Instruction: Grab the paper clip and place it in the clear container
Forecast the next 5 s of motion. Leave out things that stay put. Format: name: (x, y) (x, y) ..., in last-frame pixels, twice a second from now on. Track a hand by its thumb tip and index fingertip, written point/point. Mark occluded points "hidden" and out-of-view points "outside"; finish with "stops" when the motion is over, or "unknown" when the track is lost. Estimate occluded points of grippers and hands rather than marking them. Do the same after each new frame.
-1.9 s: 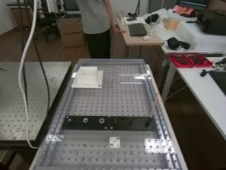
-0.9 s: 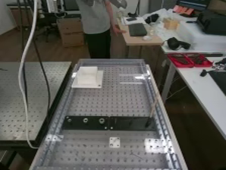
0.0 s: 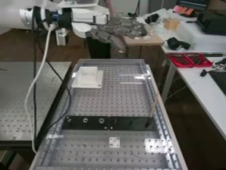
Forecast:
five-fingered robot hand: (124, 52)/(134, 37) (120, 83)/(137, 71) (114, 135)/(131, 127) (122, 165)/(140, 158) (122, 168)/(147, 168) (128, 168)/(152, 167) (131, 168)/(154, 167) (133, 168)/(153, 165) (136, 168)/(153, 162) (139, 168)/(152, 160) (137, 168)/(151, 160)
human hand in black glove on the left: outside (107, 2)/(113, 5) (109, 14)/(114, 18) (112, 22)/(117, 26) (114, 25)/(119, 29) (114, 26)/(119, 30) (114, 28)/(120, 31) stops

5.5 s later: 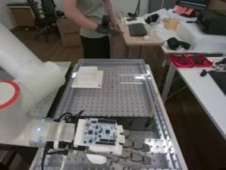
five-fingered robot hand: (133, 168)/(150, 162) (136, 168)/(152, 161) (143, 164)/(156, 149) (144, 105)/(151, 90) (143, 57)/(147, 45) (146, 53)/(150, 42) (151, 63)/(155, 54) (152, 76)/(157, 68) (152, 71)/(157, 63) (151, 66)/(157, 58) (148, 60)/(155, 49)
human hand in black glove on the left: (114, 30)/(120, 34) (114, 29)/(120, 33) (115, 19)/(121, 21) (114, 8)/(120, 10) (115, 2)/(120, 3) (117, 5)/(122, 6) (120, 10)/(125, 12) (122, 15)/(126, 17) (121, 9)/(125, 11) (119, 3)/(124, 4) outside
human hand, bare on the right: (116, 34)/(123, 33) (116, 34)/(124, 33) (116, 35)/(124, 33) (116, 35)/(123, 33) (116, 35)/(123, 34) (116, 34)/(123, 33) (115, 34)/(123, 33) (115, 35)/(123, 33) (121, 33)/(129, 30) (128, 31)/(135, 28) (129, 31)/(136, 27)

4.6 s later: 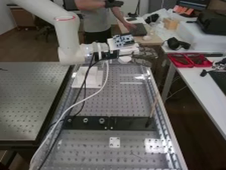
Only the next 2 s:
five-fingered robot hand: (151, 65)/(157, 57) (147, 59)/(155, 47) (142, 53)/(152, 38) (140, 54)/(149, 39) (138, 54)/(146, 40)

